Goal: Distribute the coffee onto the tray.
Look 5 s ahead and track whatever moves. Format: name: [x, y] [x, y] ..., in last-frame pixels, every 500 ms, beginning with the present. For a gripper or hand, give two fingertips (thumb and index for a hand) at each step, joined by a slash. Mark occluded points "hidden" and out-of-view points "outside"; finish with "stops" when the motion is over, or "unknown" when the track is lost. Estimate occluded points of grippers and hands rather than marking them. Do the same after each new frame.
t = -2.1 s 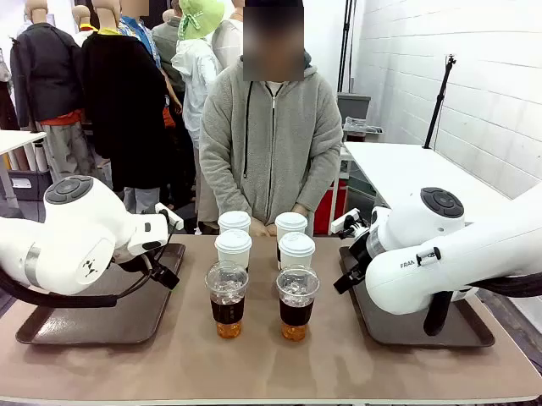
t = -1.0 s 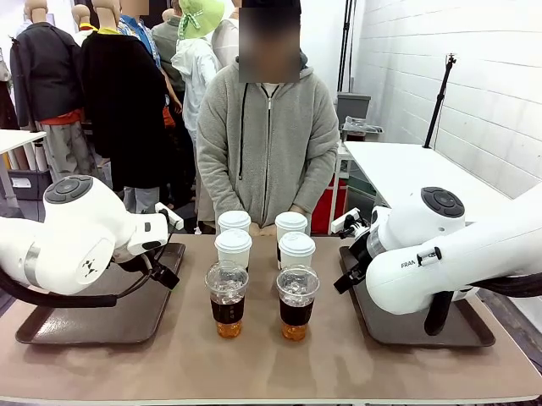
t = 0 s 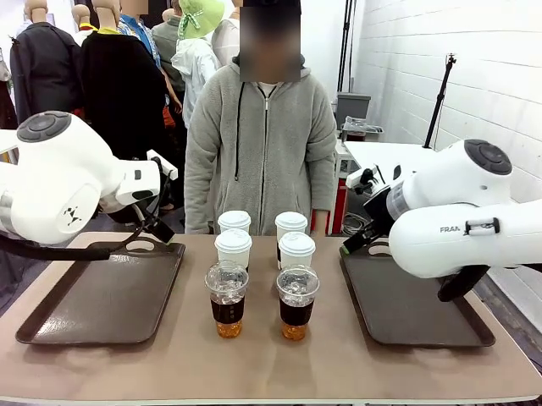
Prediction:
white lidded paper cup: [234, 263] [234, 263] [234, 263] [234, 263] [234, 263] [234, 263] [234, 263] [234, 263] [233, 257] [220, 224] [179, 197]
hand on the left: [205, 242]/[200, 253] [193, 238]/[186, 249] [193, 237]/[187, 249] [202, 238]/[197, 250] [218, 240]/[213, 251] [220, 222]/[214, 231] [220, 194]/[207, 201] [252, 218]/[226, 230] [251, 227]/[225, 245] [237, 193]/[209, 207] [197, 170]/[166, 174]
hand on the right: [313, 229]/[317, 243] [332, 235]/[341, 243] [338, 235]/[346, 243] [337, 234]/[342, 244] [333, 234]/[335, 245] [331, 234]/[333, 245] [329, 234]/[331, 245] stops
robot's left gripper: [169, 239]/[142, 221] [166, 233]/[140, 215] [167, 214]/[143, 195] [163, 202]/[143, 186] stops
robot's right gripper: [373, 233]/[347, 248] [373, 227]/[348, 243] [371, 213]/[351, 228] [372, 208]/[355, 223] stops

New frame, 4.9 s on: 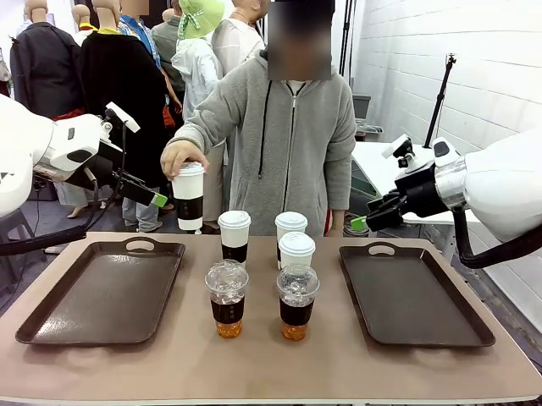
white lidded paper cup: [189, 196] [141, 202] [115, 227] [88, 252] [76, 267] stops
hand on the left: [207, 167]/[175, 174] [160, 179]/[128, 175] [134, 203]/[99, 199] [107, 227]/[69, 224] [96, 240]/[54, 236] [163, 221]/[137, 223] [221, 229]/[214, 239] [233, 238]/[228, 248] [231, 238]/[227, 249] [229, 238]/[224, 249] [227, 238]/[222, 249]
hand on the right: [327, 233]/[330, 244] [326, 233]/[329, 244] [325, 232]/[328, 243] [323, 231]/[327, 241] [323, 231]/[327, 240] [323, 232]/[327, 242] [331, 235]/[334, 245] [338, 237]/[342, 247] [340, 239]/[343, 249] [337, 238]/[340, 248] [333, 237]/[336, 247]
robot's right gripper: [370, 209]/[354, 224] [361, 222]/[355, 243] [352, 246]/[356, 272] [352, 246]/[355, 271] [348, 235]/[353, 258] [342, 239]/[350, 260] [332, 259]/[338, 283] [334, 270]/[340, 295] [334, 270]/[340, 295] [329, 280]/[335, 305] [322, 286]/[327, 311]

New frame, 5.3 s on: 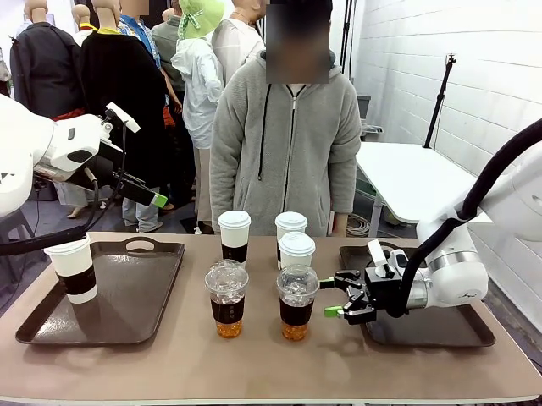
white lidded paper cup: [296, 266] [296, 266] [296, 266] [296, 266] [295, 265] [321, 236] [321, 188] [289, 154] [255, 165] [213, 184] [144, 207]
hand on the left: [226, 238]/[221, 249] [224, 237]/[219, 248] [222, 237]/[217, 248] [224, 235]/[219, 246] [226, 234]/[221, 245] [224, 234]/[219, 245] [242, 197]/[238, 210] [263, 151]/[261, 166] [249, 153]/[251, 170] [210, 173]/[209, 190] [151, 195]/[140, 209]
hand on the right: [331, 236]/[334, 246] [329, 228]/[334, 240] [327, 220]/[334, 235] [312, 234]/[317, 256] [308, 241]/[308, 262] [333, 213]/[331, 237] [334, 169]/[326, 186] [304, 141]/[290, 148] [280, 154]/[271, 165] [285, 181]/[282, 195] [309, 218]/[311, 229]
robot's right gripper: [319, 287]/[325, 312] [310, 287]/[316, 311] [304, 290]/[311, 314] [296, 292]/[303, 317] [291, 293]/[298, 317] [292, 293]/[299, 317] [292, 293]/[299, 317] [292, 293]/[299, 317] [292, 293]/[299, 317] [290, 297]/[295, 315] [290, 297]/[295, 313]

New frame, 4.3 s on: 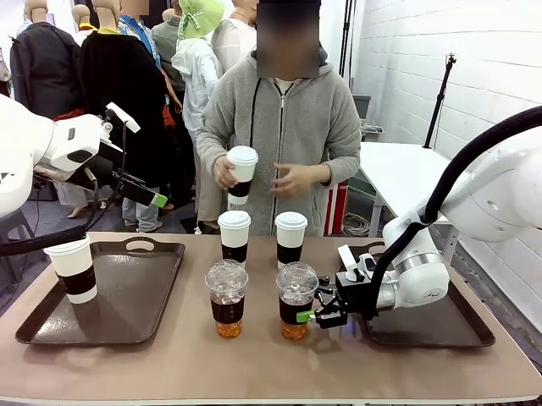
white lidded paper cup: [240, 175] [172, 198] [114, 219] [101, 233] [93, 242] stops
clear iced coffee cup: [296, 300] [297, 297] [309, 292] [362, 276] [394, 267] [392, 266] [387, 261] [380, 261] stops
hand on the left: [234, 165]/[237, 182] [174, 186]/[167, 201] [125, 206]/[110, 219] [115, 220]/[99, 230] [125, 225]/[108, 231] [171, 224]/[157, 229] [229, 236]/[224, 246] stops
hand on the right: [275, 166]/[271, 182] [300, 203]/[300, 216] [320, 233]/[323, 243] [324, 232]/[327, 243] [328, 232]/[330, 243] [331, 234]/[333, 245] [335, 237]/[338, 247] [332, 239]/[335, 249] [333, 238]/[336, 248] [331, 235]/[333, 245] [327, 233]/[330, 243]
robot's right gripper: [291, 295]/[297, 317] [290, 298]/[294, 314] [303, 285]/[309, 301] [364, 262]/[373, 277] [385, 266]/[397, 280] [385, 266]/[396, 281] [380, 259]/[388, 273] [374, 258]/[380, 271] [373, 258]/[377, 271] [372, 257]/[376, 269] [374, 254]/[382, 271]

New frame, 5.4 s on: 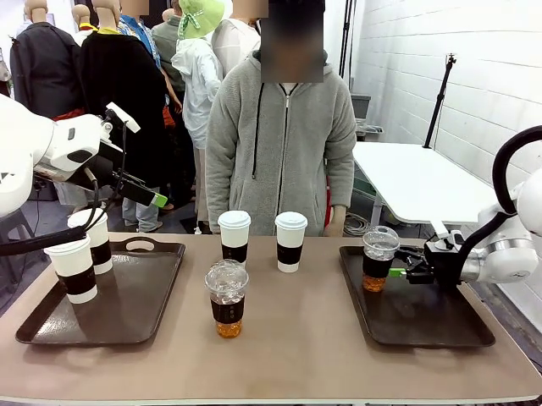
white lidded paper cup: [290, 241] [290, 241] [290, 241] [290, 224] [280, 205] [265, 193] [246, 194] [203, 207] [166, 233] [129, 259] [126, 267]
hand on the left: [222, 235]/[217, 246] [221, 237]/[216, 248] [220, 238]/[215, 249] [220, 234]/[215, 244] [233, 210]/[229, 226] [256, 181]/[255, 201] [240, 186]/[242, 199] [200, 197]/[195, 208] [175, 223]/[153, 229] [150, 249]/[110, 250] [154, 251]/[118, 252]
hand on the right: [324, 232]/[328, 242] [299, 211]/[307, 223] [300, 228]/[301, 250] [301, 213]/[295, 233] [292, 197]/[280, 214] [277, 188]/[262, 203] [286, 205]/[281, 218] [305, 231]/[313, 241] [314, 231]/[320, 242] [324, 232]/[326, 243] [325, 232]/[327, 243]
robot's right gripper: [383, 256]/[390, 272] [400, 260]/[406, 276] [401, 261]/[407, 277] [401, 261]/[407, 277] [401, 262]/[408, 277] [404, 271]/[411, 288] [394, 283]/[405, 303] [373, 289]/[387, 311] [348, 295]/[357, 317] [335, 291]/[341, 313] [336, 291]/[341, 313]

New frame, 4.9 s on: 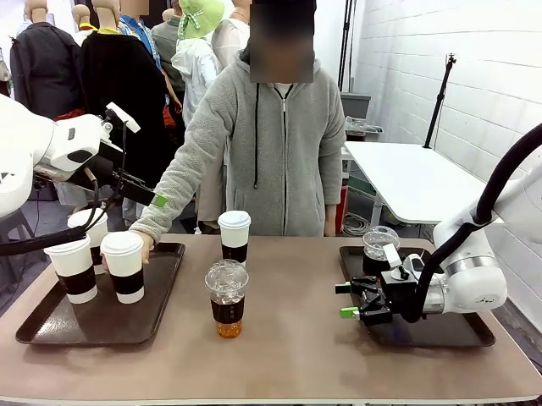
white lidded paper cup: [235, 240] [235, 240] [235, 240] [235, 240] [235, 240] [235, 240] [235, 240] [238, 237] [241, 233] [245, 229] [227, 216]
hand on the left: [146, 256]/[105, 257] [186, 228]/[169, 233] [228, 236]/[223, 246] [225, 237]/[220, 247] [226, 237]/[221, 248] [225, 237]/[220, 248] [222, 233]/[216, 244] [225, 230]/[222, 240] [230, 226]/[230, 238] [234, 222]/[239, 235] [218, 210]/[221, 222]
robot's right gripper: [336, 291]/[341, 313] [328, 290]/[332, 312] [305, 288]/[308, 310] [289, 287]/[291, 310] [289, 287]/[290, 309] [288, 288]/[289, 311] [272, 287]/[272, 309] [258, 287]/[256, 309] [250, 286]/[247, 308] [241, 287]/[239, 309] [237, 286]/[235, 308]

